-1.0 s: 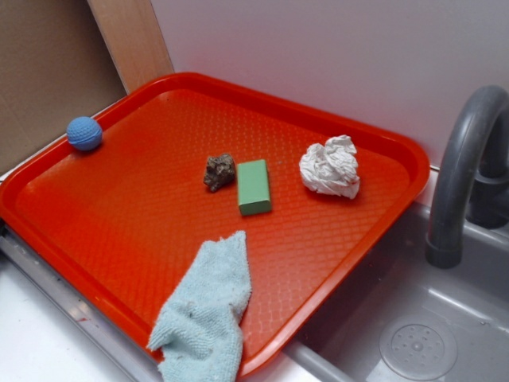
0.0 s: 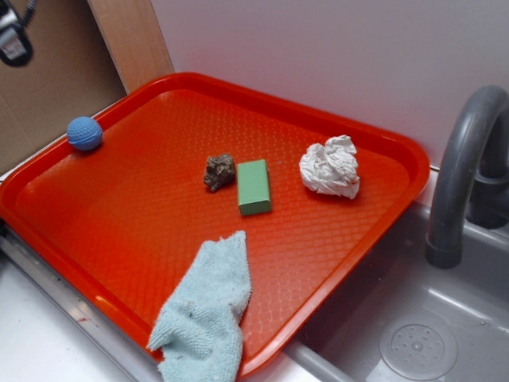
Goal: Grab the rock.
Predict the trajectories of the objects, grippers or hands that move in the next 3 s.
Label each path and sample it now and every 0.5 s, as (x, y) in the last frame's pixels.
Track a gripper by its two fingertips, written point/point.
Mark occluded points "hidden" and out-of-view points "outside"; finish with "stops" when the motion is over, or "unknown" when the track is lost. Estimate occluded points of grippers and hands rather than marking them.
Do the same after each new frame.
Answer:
brown rock: (220, 172) (220, 172) (220, 172) (220, 172) (220, 174) (201, 167) (139, 119)
green block: (254, 187) (254, 187) (254, 187) (256, 187) (265, 185) stops
robot's right gripper: (5, 21)/(20, 42) (113, 60)/(124, 92) (188, 100)/(197, 135) (213, 145)/(218, 183) (232, 152)/(240, 184) (217, 152)/(225, 180) (148, 97)/(168, 116)

